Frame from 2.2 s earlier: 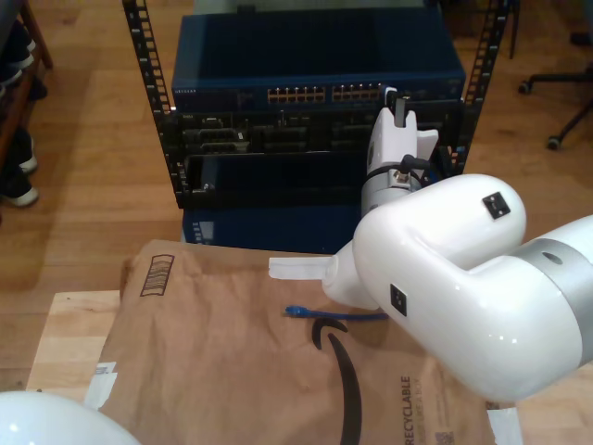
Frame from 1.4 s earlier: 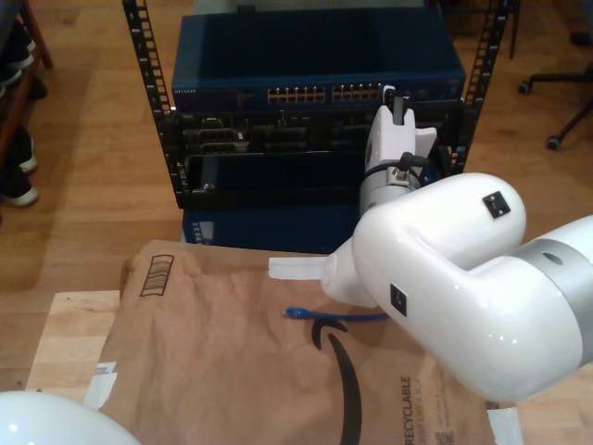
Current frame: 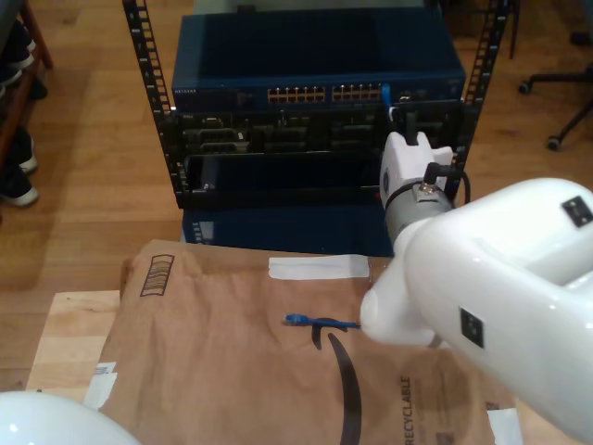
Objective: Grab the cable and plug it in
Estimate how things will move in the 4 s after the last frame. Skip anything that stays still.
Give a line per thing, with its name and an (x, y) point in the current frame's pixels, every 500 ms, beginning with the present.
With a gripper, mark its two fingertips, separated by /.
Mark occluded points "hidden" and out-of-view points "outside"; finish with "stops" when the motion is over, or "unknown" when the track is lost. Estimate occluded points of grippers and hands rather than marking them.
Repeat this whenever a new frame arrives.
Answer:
robot's right gripper: (395, 119)/(390, 154) (459, 118)/(467, 161) outside outside outside outside outside stops

